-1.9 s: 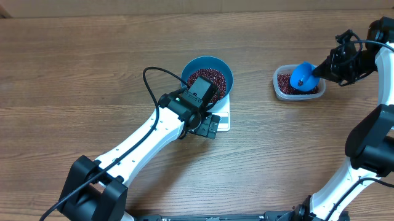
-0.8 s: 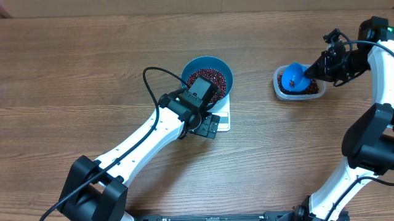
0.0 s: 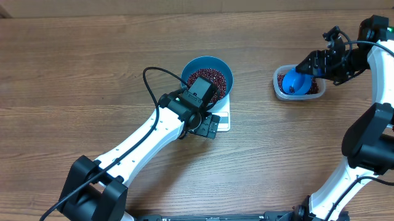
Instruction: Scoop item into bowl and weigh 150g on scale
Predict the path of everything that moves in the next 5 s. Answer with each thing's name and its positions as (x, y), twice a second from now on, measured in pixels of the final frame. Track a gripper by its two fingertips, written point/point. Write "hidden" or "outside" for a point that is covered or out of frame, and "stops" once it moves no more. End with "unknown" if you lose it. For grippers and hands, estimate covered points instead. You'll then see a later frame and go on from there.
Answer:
robot's right gripper: (297, 70)/(314, 74) (311, 63)/(338, 71) (312, 57)/(337, 65) (311, 51)/(336, 59) (310, 51)/(335, 59) (310, 51)/(335, 59) (310, 51)/(335, 59) (313, 40)/(341, 47) (351, 24)/outside (314, 53)/(353, 53) (276, 96)/(304, 93)

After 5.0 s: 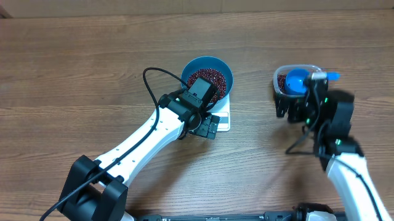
robot's left gripper: (182, 122)/(211, 129) (182, 122)/(211, 129) (182, 122)/(211, 129) (182, 122)/(211, 129) (182, 122)/(211, 129) (182, 122)/(211, 129) (182, 121)/(210, 128) (138, 95)/(175, 97) (107, 131)/(144, 131) (107, 127)/(140, 128) (123, 125)/(153, 128)
robot's right gripper: (276, 96)/(304, 93) (268, 129)/(294, 124) (267, 134)/(294, 128) (278, 127)/(309, 123) (282, 125)/(316, 120) stops

